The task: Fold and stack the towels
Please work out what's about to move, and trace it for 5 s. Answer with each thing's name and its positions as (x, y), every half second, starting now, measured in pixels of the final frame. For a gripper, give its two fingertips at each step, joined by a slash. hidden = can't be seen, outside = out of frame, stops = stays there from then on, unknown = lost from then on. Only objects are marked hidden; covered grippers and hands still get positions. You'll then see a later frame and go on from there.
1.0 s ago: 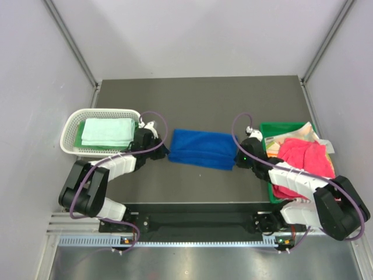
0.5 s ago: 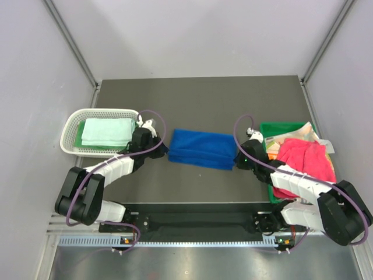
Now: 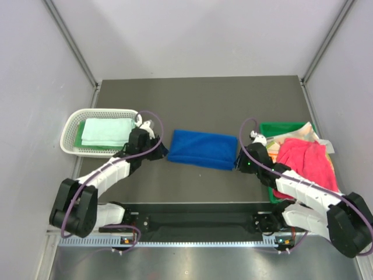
blue towel: (203, 150) (203, 150) (203, 150) (203, 150) (203, 150) (204, 150) (191, 146) (168, 140) (145, 133) (131, 131) (121, 130)
robot's left gripper: (165, 152)/(169, 152) (181, 146)/(183, 145) (177, 156)/(181, 156) (165, 141)/(177, 139) (170, 147)/(181, 145) (180, 147)/(189, 145) (181, 146)/(181, 146) (158, 135)/(158, 135) (124, 126)/(124, 126) (104, 124)/(104, 124) (94, 129)/(94, 129)
robot's right gripper: (235, 163)/(240, 163) (223, 152)/(228, 152) (227, 168)/(229, 168) (222, 147)/(228, 147) (228, 149)/(232, 150) (228, 149)/(231, 149) (227, 149)/(230, 150) (225, 144)/(229, 144) (223, 147)/(226, 147) (221, 147)/(224, 147) (220, 147)/(223, 147)

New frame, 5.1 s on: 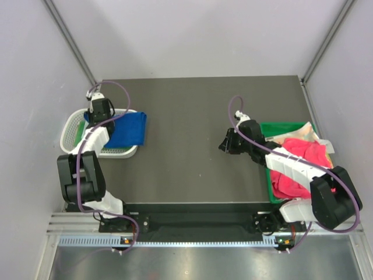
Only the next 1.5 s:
robot's left gripper: (93, 127)/(93, 127) (89, 124)/(89, 124) (85, 127)/(89, 126) (82, 126)/(95, 119)

